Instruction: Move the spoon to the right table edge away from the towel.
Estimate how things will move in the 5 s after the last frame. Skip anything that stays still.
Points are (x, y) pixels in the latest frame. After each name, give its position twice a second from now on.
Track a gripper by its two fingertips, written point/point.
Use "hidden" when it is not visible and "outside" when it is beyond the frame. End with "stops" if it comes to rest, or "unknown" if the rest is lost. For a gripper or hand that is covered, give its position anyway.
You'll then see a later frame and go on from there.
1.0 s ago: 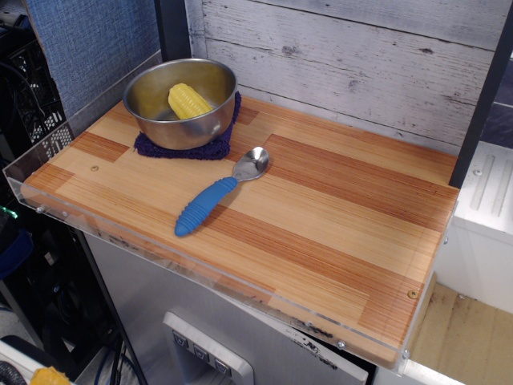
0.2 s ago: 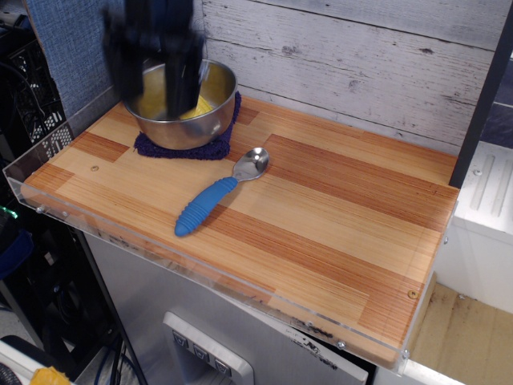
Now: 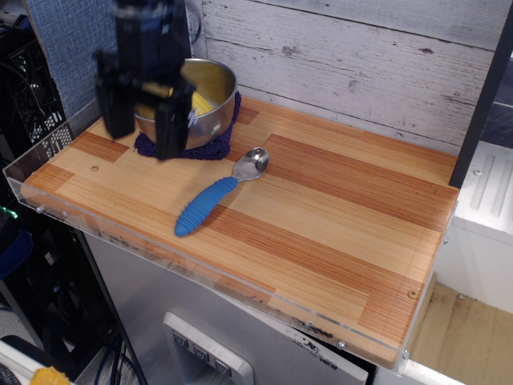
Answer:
blue-handled spoon: (222, 190) (222, 190) (221, 190) (219, 189) (222, 175) (249, 142) (338, 160) (379, 186) (375, 221) (380, 217) (382, 217)
black robot gripper: (119, 136)/(168, 158) (141, 190)/(189, 213) (168, 205)/(207, 225) (180, 210)/(206, 224) (184, 196)/(210, 209) (208, 163)/(239, 175) (298, 185)/(334, 198) (346, 213)/(385, 223) (342, 245)/(376, 260) (344, 242)/(385, 259) (331, 202)/(395, 226)

